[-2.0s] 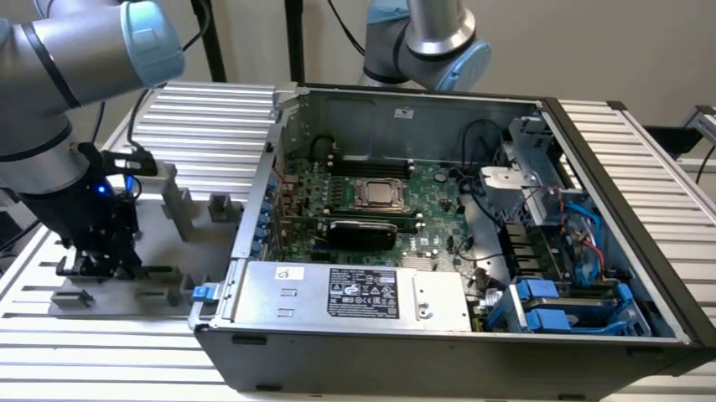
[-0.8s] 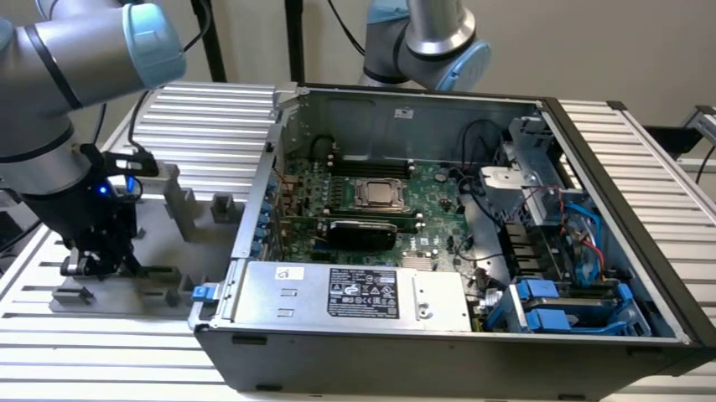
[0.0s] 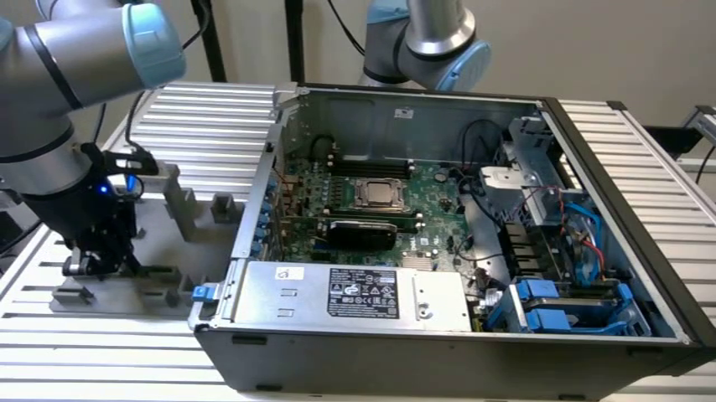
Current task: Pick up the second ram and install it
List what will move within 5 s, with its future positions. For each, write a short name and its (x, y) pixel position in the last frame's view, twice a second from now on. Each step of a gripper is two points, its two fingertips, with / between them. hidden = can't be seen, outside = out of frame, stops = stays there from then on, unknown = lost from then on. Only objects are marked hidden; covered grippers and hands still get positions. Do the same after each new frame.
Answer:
green RAM stick: (122, 270) (120, 266) (117, 260) (112, 250) (107, 238) (103, 227) (104, 216) (112, 202) (120, 188) (130, 174) (145, 158)
gripper: (132, 272)/(131, 274) (131, 270)/(130, 272) (125, 262)/(124, 264) (119, 252)/(118, 254) (115, 242)/(114, 244) (112, 230)/(111, 233) (113, 218)/(111, 221) (117, 206)/(116, 208) (128, 192)/(126, 194) (141, 177)/(140, 179) (157, 161)/(156, 163)

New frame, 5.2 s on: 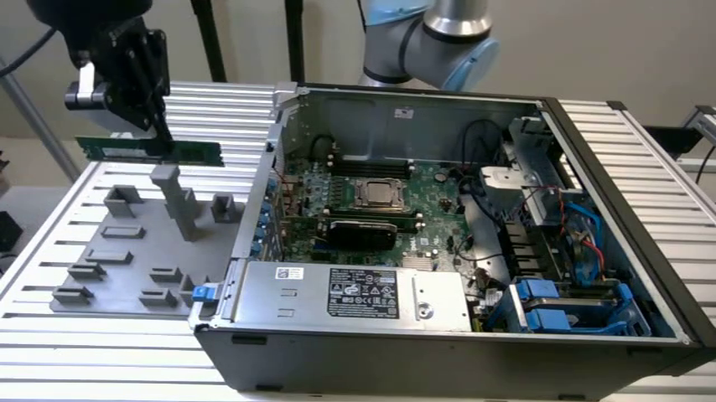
green RAM stick: (151, 152) (162, 141) (174, 131) (187, 123) (202, 118) (219, 113) (238, 110) (262, 110) (286, 111) (308, 112) (325, 113)
gripper: (163, 154)/(162, 156) (175, 139)/(174, 142) (187, 132)/(186, 134) (198, 124)/(197, 126) (211, 117)/(210, 119) (227, 112)/(227, 114) (250, 111)/(249, 113) (272, 110)/(272, 112) (294, 110)/(293, 112) (315, 112)/(315, 113) (335, 113)/(335, 115)

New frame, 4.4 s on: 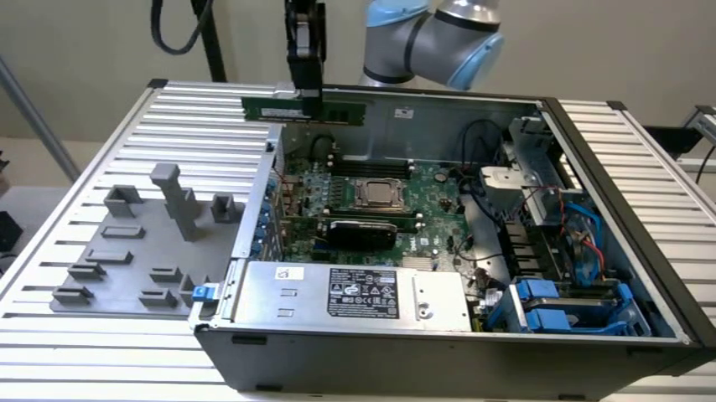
green RAM stick: (304, 112) (322, 113) (339, 114) (353, 116) (361, 120) (370, 123) (379, 127) stops
gripper: (311, 111)/(311, 113) (331, 113)/(331, 115) (347, 114)/(348, 115) (366, 116)/(366, 118) (383, 120)/(383, 122) (388, 124)/(388, 126) stops

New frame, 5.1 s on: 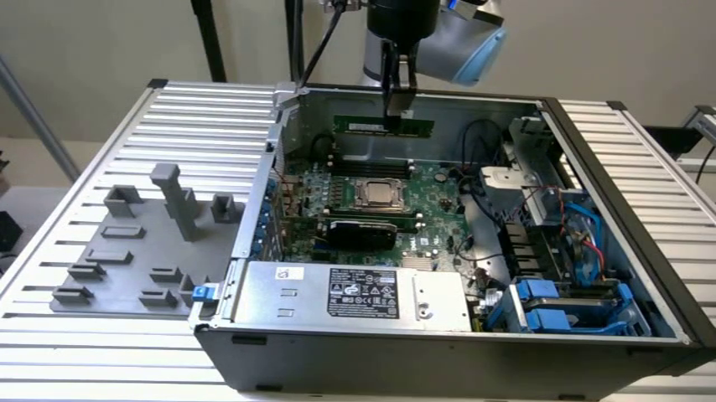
green RAM stick: (384, 126) (384, 127) (383, 131) (383, 137) (382, 144) (381, 151) (381, 156) (380, 161) (379, 166) (378, 171) (378, 177)
gripper: (390, 125)/(391, 127) (390, 125)/(391, 127) (390, 128)/(390, 129) (389, 135)/(390, 137) (389, 143)/(389, 145) (388, 149)/(388, 151) (388, 156)/(388, 157) (387, 162)/(387, 164) (386, 167)/(386, 169) (385, 170)/(385, 172) (384, 176)/(385, 178)

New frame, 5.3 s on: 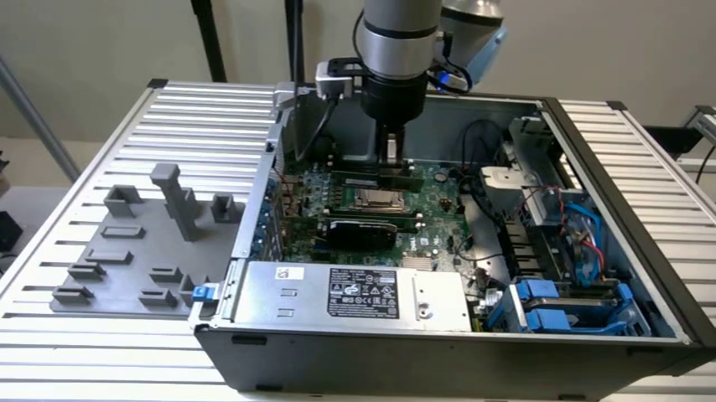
green RAM stick: (377, 181) (376, 186) (375, 192) (374, 196) (374, 201) (374, 203) stops
gripper: (384, 181)/(384, 182) (383, 187)/(383, 188) (382, 191)/(382, 193) (381, 195)/(381, 197) (380, 199)/(381, 201) (380, 202)/(380, 204) stops

